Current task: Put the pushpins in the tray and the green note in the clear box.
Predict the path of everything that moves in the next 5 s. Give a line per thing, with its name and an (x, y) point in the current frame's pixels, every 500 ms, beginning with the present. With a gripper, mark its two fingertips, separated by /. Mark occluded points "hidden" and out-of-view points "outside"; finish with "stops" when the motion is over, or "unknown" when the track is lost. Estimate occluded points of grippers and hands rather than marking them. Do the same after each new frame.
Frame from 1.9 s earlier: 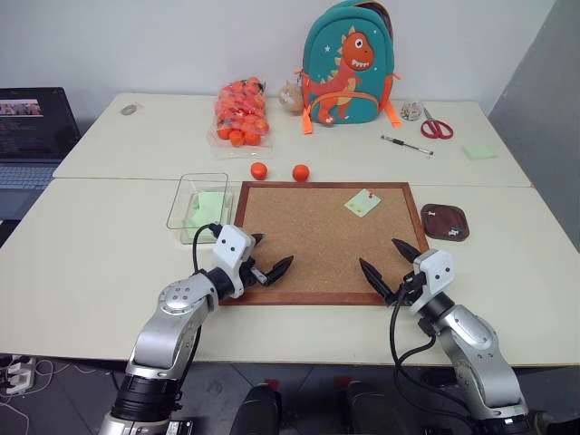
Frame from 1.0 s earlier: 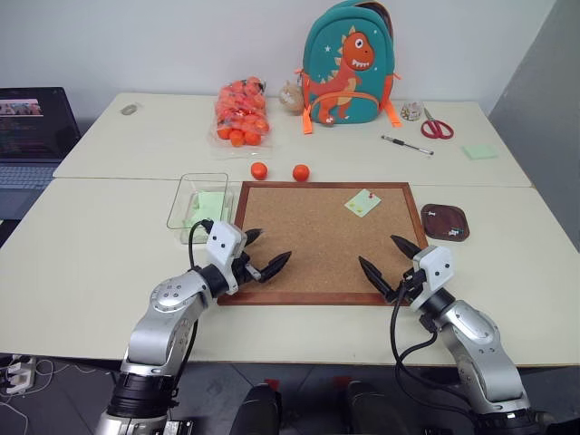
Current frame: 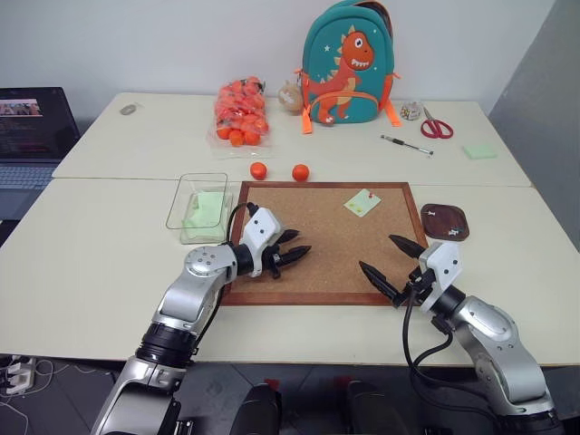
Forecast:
red pushpin: (371, 196) (371, 196) (371, 196) (371, 196) (371, 196) (371, 196) (369, 195) (378, 175) (433, 171) hidden hidden
left gripper: (300, 232)/(312, 247) (305, 238)/(313, 248) (311, 245)/(314, 250) (315, 251)/(317, 254) (315, 253)/(318, 256) (315, 254)/(317, 256) (314, 255)/(316, 257) (315, 256)/(317, 258) (318, 258)/(320, 262) stops
right gripper: (359, 261)/(389, 236) (361, 237)/(392, 217) (363, 213)/(395, 198) (360, 200)/(388, 190) (360, 198)/(381, 191) (367, 195)/(374, 193) (367, 195)/(372, 193) (376, 176)/(380, 174) (430, 173)/(435, 171) (429, 186)/(445, 182) (427, 200)/(455, 192)

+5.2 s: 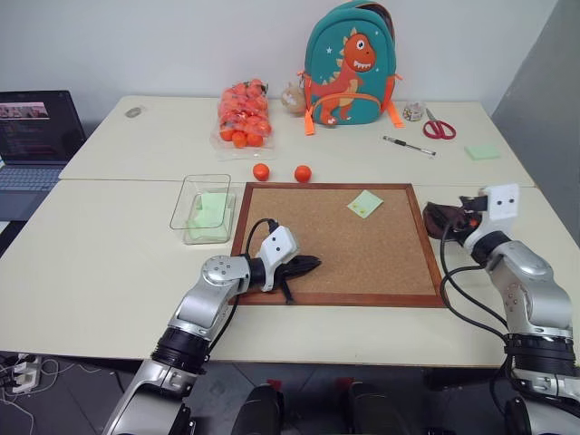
yellow pushpin: (361, 208) (361, 208) (361, 208) (361, 208) hidden hidden hidden hidden (450, 227) stops
right gripper: (427, 205)/(459, 197) (359, 212)/(386, 202) (344, 212)/(368, 203) (353, 210)/(363, 205) (358, 202)/(362, 200) (357, 191)/(361, 189) (412, 193)/(416, 190) (447, 225)/(451, 222) (429, 208)/(461, 198) (354, 208)/(380, 197) (343, 207)/(359, 199)

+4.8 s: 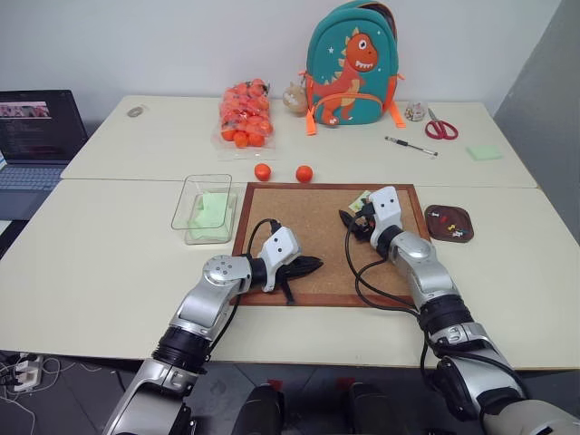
green paper note: (365, 204) (365, 204) (364, 203) (357, 198) (354, 199) (352, 234) (345, 231) (339, 227) (338, 224) (337, 221) (338, 218)
left gripper: (322, 260)/(324, 264) (321, 260)/(323, 264) (320, 260)/(322, 264) (322, 261)/(324, 264) (319, 250)/(321, 254) (304, 214)/(319, 228) (317, 223)/(333, 244) (331, 218)/(349, 235) (337, 216)/(350, 227) (341, 215)/(348, 220) (344, 213)/(347, 214)
right gripper: (339, 209)/(362, 198) (348, 203)/(355, 199) (351, 201)/(353, 199) (347, 188)/(350, 185) (346, 188)/(349, 185) (340, 217)/(343, 214) (339, 214)/(342, 211) (334, 211)/(337, 207) (334, 207)/(337, 203) (336, 202)/(338, 198) (341, 195)/(343, 191)

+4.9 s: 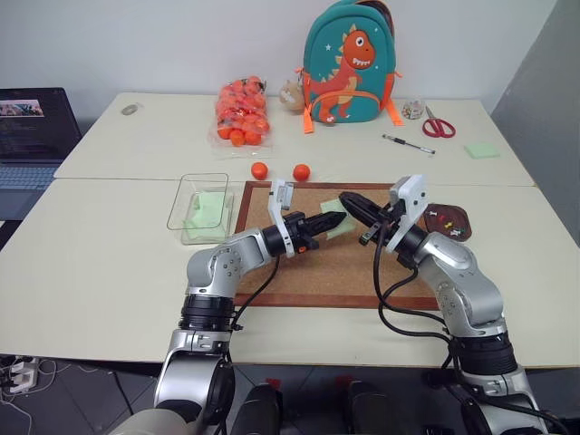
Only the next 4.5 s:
green paper note: (338, 218) (336, 216) (333, 219) (328, 215) (304, 196) (217, 175) (211, 195) (209, 203) (208, 206) hidden
left gripper: (344, 213)/(347, 215) (343, 211)/(346, 213) (341, 215)/(343, 217) (335, 211)/(338, 213) (310, 192)/(314, 194) (223, 171)/(226, 173) (217, 184)/(221, 187) (181, 169)/(214, 172) (211, 171)/(246, 189) (251, 176)/(280, 206)
right gripper: (339, 197)/(342, 192) (347, 189)/(351, 185) (421, 197)/(426, 193) (424, 195)/(446, 188) (402, 203)/(435, 188) (319, 211)/(342, 183) (314, 212)/(335, 185) (315, 212)/(338, 185) (330, 227)/(349, 197) (348, 247)/(365, 213)

